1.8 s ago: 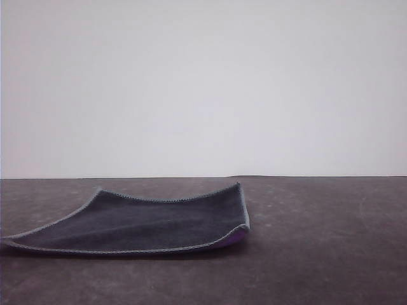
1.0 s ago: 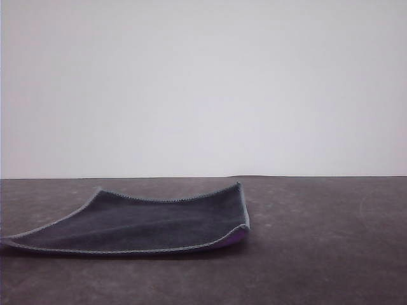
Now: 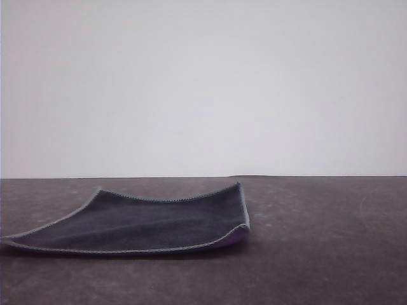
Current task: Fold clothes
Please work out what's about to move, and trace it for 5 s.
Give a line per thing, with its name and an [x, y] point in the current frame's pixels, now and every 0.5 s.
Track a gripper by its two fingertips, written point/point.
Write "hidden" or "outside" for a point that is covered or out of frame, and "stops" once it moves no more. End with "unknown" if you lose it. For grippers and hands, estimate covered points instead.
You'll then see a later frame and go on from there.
purple and grey cloth: [151, 224] [151, 224] [151, 224] [151, 224] [151, 224] [151, 224] [151, 224] [151, 224] [151, 221] [149, 218] [144, 220]
robot's left gripper: outside outside outside [26, 149]/[28, 148] [15, 161]/[40, 147] [58, 174]/[79, 159] [88, 190]/[106, 178] [104, 201]/[113, 195] [107, 200]/[107, 200] [93, 193]/[93, 193] [67, 199]/[67, 199]
robot's right gripper: outside outside [349, 75]/[350, 75] [281, 127]/[282, 127] [256, 123]/[280, 143] [240, 149]/[263, 168] [220, 174]/[241, 190] [221, 187]/[232, 195] [223, 186]/[223, 186] [220, 180]/[221, 180] [231, 190]/[231, 190]

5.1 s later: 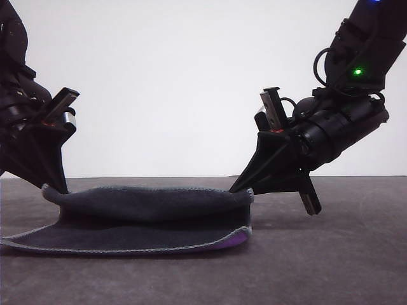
purple and grey cloth: [142, 220] [136, 222] [139, 231] [139, 231] [139, 231] [139, 231] [139, 231] [139, 231] [121, 228] [99, 221] [92, 223]
robot's left gripper: [62, 199]/[62, 199] [52, 191]/[54, 189] [41, 202]/[63, 177] [43, 177]/[63, 157] [0, 105]/[22, 92] outside stops
robot's right gripper: [231, 192]/[231, 192] [229, 195]/[229, 196] [224, 181]/[236, 210] [256, 136]/[270, 164] [319, 39]/[336, 61] [323, 156]/[350, 182] [256, 200]/[280, 229] [224, 211]/[240, 233] [197, 196]/[197, 196] [102, 166]/[102, 166] [58, 184]/[58, 184]

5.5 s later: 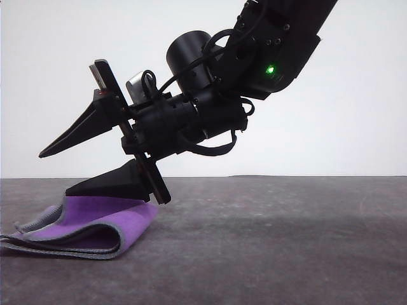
robot's right gripper: [38, 158]/[55, 187] [94, 131]/[110, 158] [286, 122]/[306, 130] [346, 112]/[364, 118] [354, 115]/[355, 115] [354, 115]/[355, 115] [354, 115]/[355, 115] [352, 112]/[352, 112] [350, 110]/[350, 110] stops

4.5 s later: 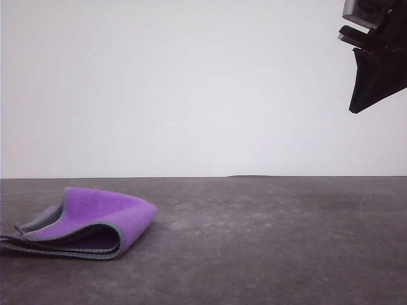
robot's right gripper: [349, 110]/[350, 110] [349, 109]/[350, 110] [349, 109]/[349, 109] [355, 99]/[355, 99] outside outside outside outside stops

